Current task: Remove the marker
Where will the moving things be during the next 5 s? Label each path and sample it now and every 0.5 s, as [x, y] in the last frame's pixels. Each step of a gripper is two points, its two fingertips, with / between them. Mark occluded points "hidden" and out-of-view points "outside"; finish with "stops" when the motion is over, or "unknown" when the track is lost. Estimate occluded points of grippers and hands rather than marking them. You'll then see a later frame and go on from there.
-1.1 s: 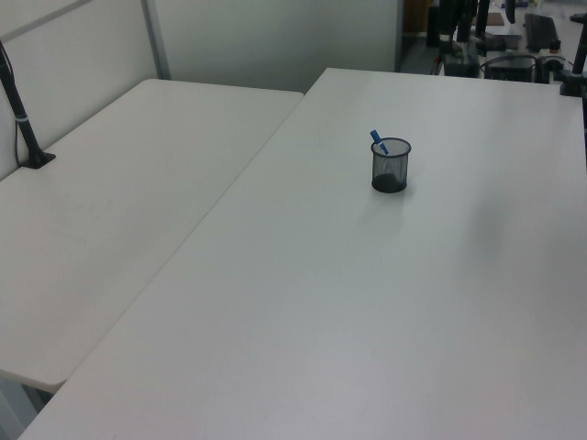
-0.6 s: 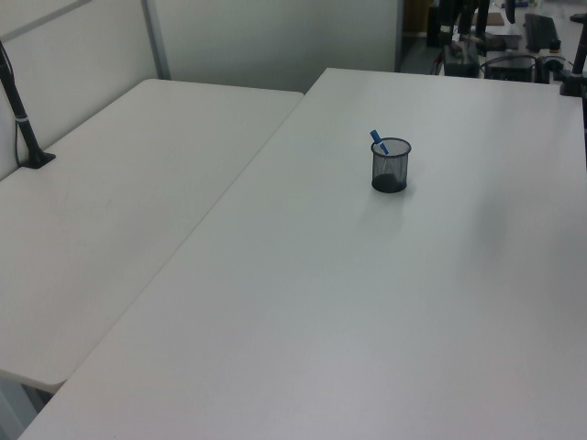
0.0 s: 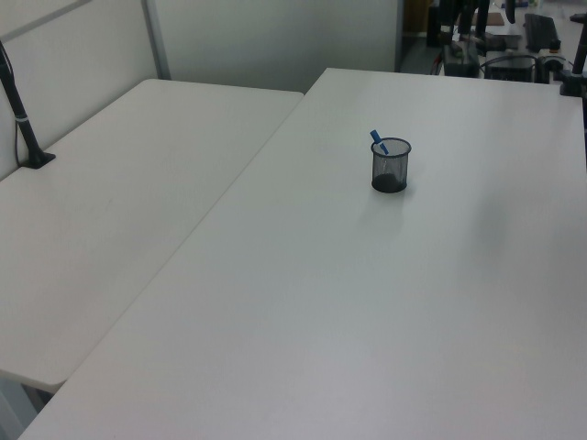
blue and white marker: [388, 158] [388, 158] [388, 158] [388, 158] [388, 158] [388, 158] [388, 158] [388, 157] [388, 157] [384, 139] [383, 109]
gripper: [462, 34]/[446, 44] [463, 33]/[447, 43] [448, 39]/[431, 50] [405, 66]/[384, 75] [386, 104]/[367, 116] [377, 127]/[365, 136] [377, 128]/[368, 137] [375, 132]/[371, 137] [374, 132]/[371, 136] [371, 114]/[368, 118] [374, 75]/[370, 78]

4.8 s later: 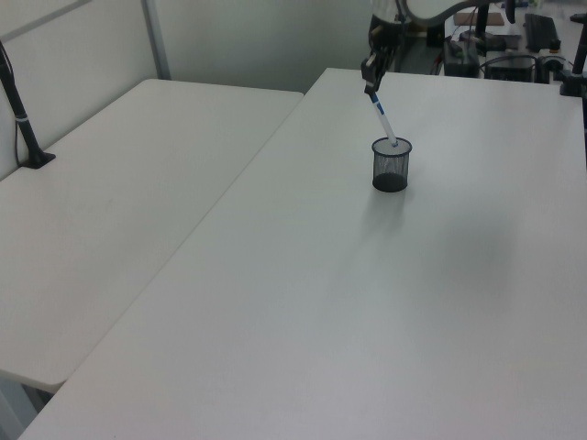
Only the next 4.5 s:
blue and white marker: [382, 117] [383, 99] [393, 115] [411, 159] [415, 211] [425, 228] stops
gripper: [373, 90]/[369, 93] [374, 69]/[371, 72] [381, 88]/[378, 91] [389, 134]/[387, 138] [388, 190]/[387, 194] [393, 219]/[392, 225] [387, 199]/[381, 214] [401, 101]/[387, 118] [431, 58]/[415, 71] [432, 58]/[416, 71]

